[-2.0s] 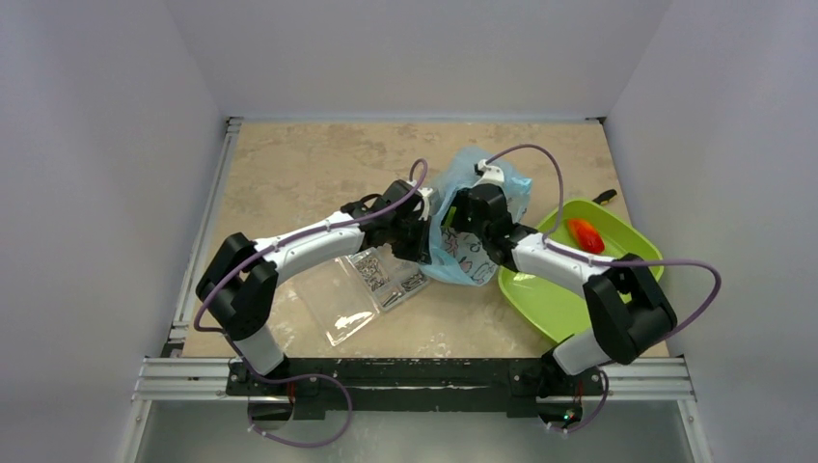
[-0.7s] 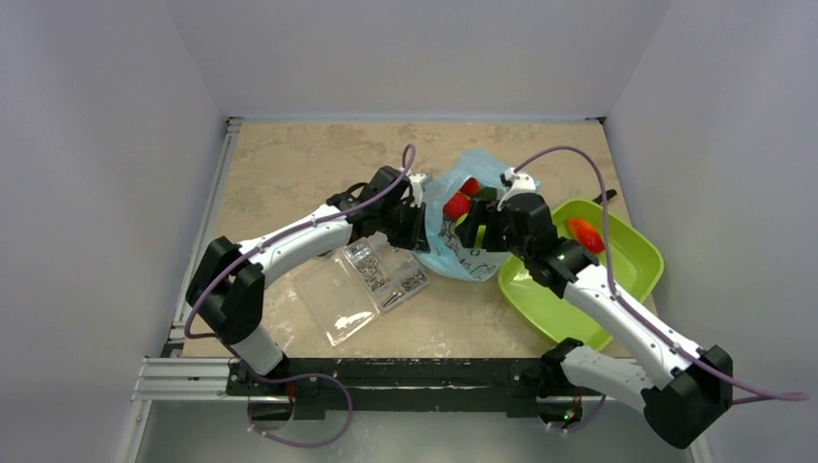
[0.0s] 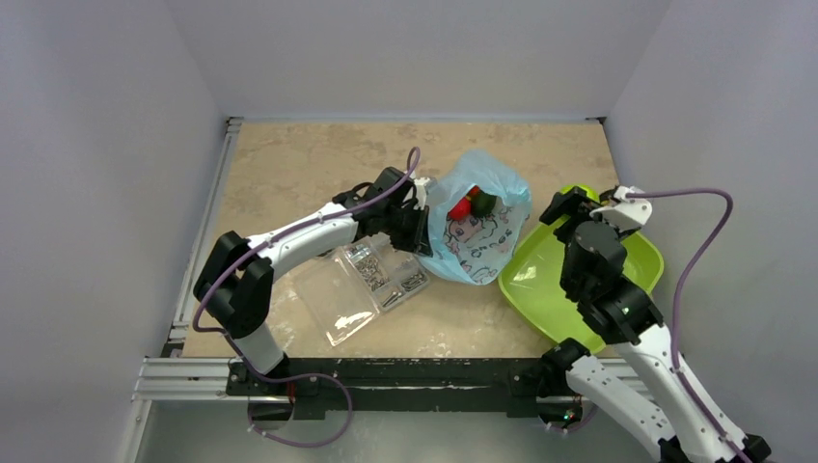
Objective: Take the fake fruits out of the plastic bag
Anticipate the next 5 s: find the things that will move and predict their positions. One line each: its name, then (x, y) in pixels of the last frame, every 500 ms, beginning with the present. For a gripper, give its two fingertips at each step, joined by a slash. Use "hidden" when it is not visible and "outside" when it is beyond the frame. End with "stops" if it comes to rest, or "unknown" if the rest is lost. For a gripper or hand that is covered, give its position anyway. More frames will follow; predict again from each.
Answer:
robot's right gripper: (557, 194)/(588, 210) (561, 224)/(583, 244) (551, 228)/(570, 249) (554, 229)/(572, 251) (554, 227)/(578, 252) (504, 227)/(532, 243) (472, 258)/(499, 262) (455, 236)/(471, 238) (454, 221)/(466, 225) (450, 207)/(469, 214) (444, 197)/(470, 208)

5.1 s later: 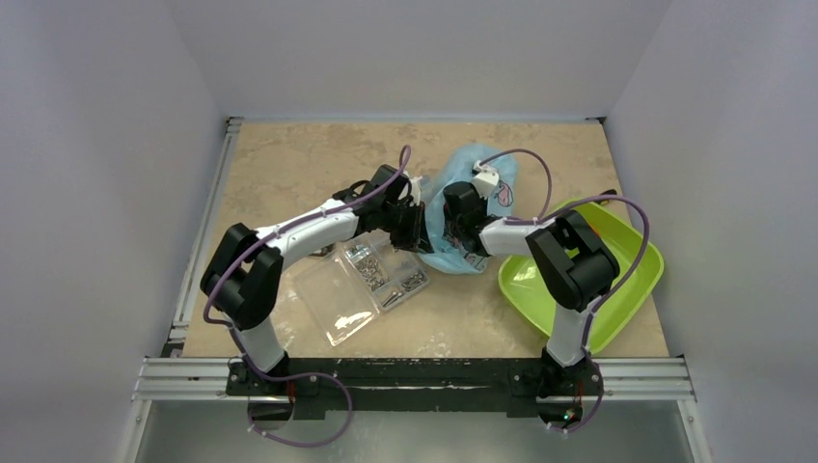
red apple: hidden hidden hidden (456, 224) (473, 217) (519, 187) hidden hidden hidden (605, 270) hidden
robot's right gripper: (445, 196)/(469, 206) (449, 199)/(467, 204) (452, 201)/(471, 205) (452, 214)/(472, 217) (441, 212)/(459, 213) (506, 179)/(527, 185) (580, 214)/(595, 231) (611, 245)/(621, 264) (616, 253)/(625, 272) (606, 245)/(624, 277) (592, 213)/(617, 242)

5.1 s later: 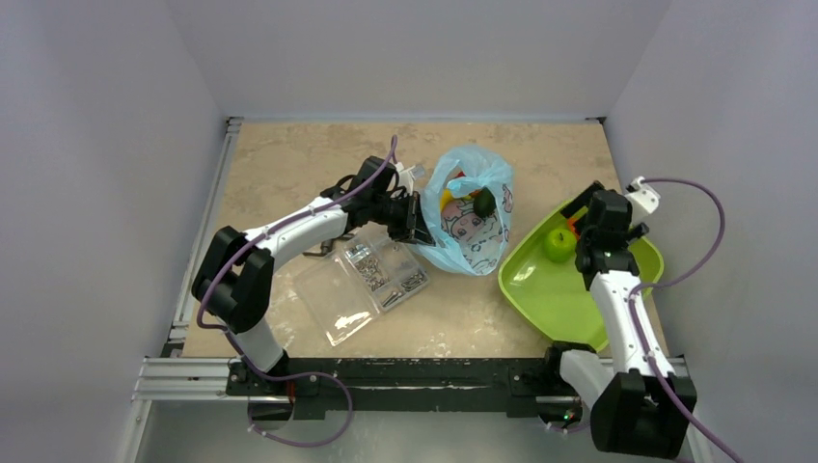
robot's right gripper: (578, 205)/(606, 231) (492, 213)/(520, 220) (453, 227)/(479, 226) (457, 220)/(467, 222) (462, 204)/(474, 208) (462, 188)/(484, 195) (424, 204)/(453, 208) (417, 200)/(442, 207) (418, 192)/(438, 203) (427, 198)/(432, 201) (443, 194)/(448, 196)

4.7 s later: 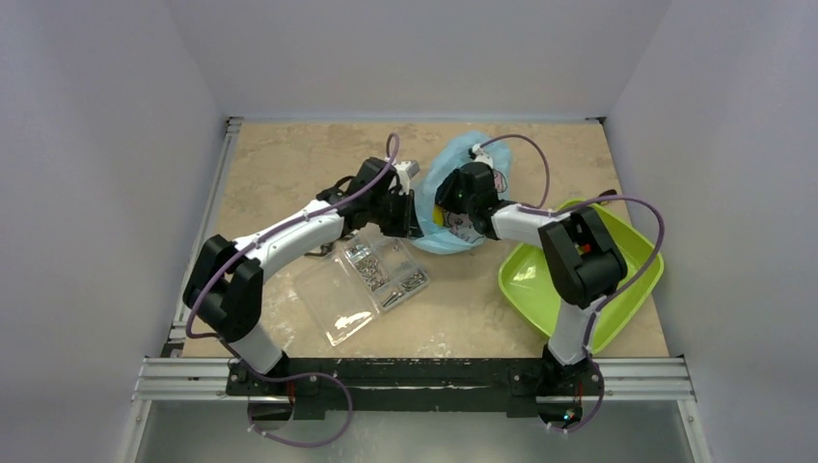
light blue plastic bag: (461, 194) (458, 200) (460, 203) (463, 204) (463, 205) (463, 205) (463, 205) (462, 202) (455, 190) (453, 203) (452, 211)
yellow banana: (441, 210) (450, 212) (444, 221) (469, 233) (520, 243) (524, 267) (519, 276) (515, 272) stops
red pomegranate: hidden hidden hidden hidden hidden hidden hidden hidden (452, 183) (449, 198) (447, 208)
robot's left gripper: (423, 237)/(423, 237) (420, 244)/(420, 244) (424, 247)/(424, 247) (423, 247)/(423, 247) (424, 248)/(424, 248) (423, 248)/(423, 248) (424, 247)/(424, 247) (421, 246)/(421, 246) (431, 206)/(431, 206) (428, 231)/(428, 231) (409, 242)/(409, 242)
robot's right gripper: (433, 194)/(438, 196) (446, 195)/(451, 197) (433, 211)/(437, 211) (445, 248)/(450, 247) (517, 230)/(524, 232) (523, 256)/(530, 259) (514, 264)/(525, 270) (509, 245)/(531, 257) (476, 223)/(500, 226) (471, 210)/(494, 211) (437, 212)/(445, 211)

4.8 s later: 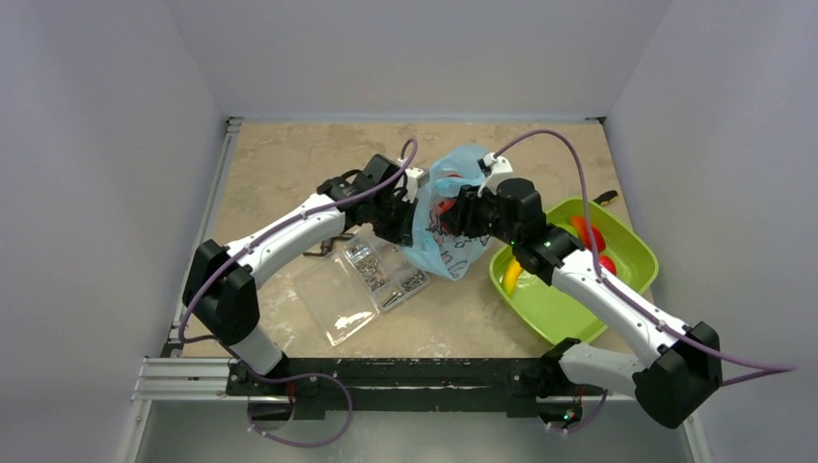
red pomegranate: (447, 208) hidden (444, 203) hidden hidden (449, 209) (456, 215) (520, 222) hidden (531, 264) (537, 280)
robot's right gripper: (442, 215)/(452, 213) (435, 217)/(450, 216) (431, 202)/(458, 201) (431, 203)/(461, 202) (436, 198)/(459, 197) (433, 208)/(455, 207) (445, 217)/(468, 213) (510, 211)/(535, 220) (521, 251)/(541, 266) (520, 251)/(540, 267) (519, 230)/(548, 247)

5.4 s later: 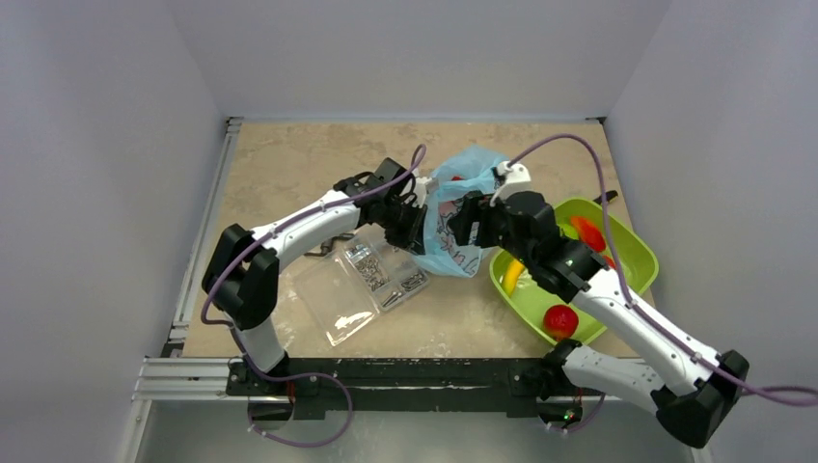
robot's right gripper: (450, 220)/(475, 217) (436, 218)/(448, 215) (454, 208)/(465, 206) (464, 192)/(483, 189) (464, 187)/(489, 180) (462, 189)/(479, 183) (447, 207)/(466, 202) (449, 201)/(468, 198) (485, 188)/(506, 189) (526, 249)/(542, 262) (530, 265)/(544, 279)

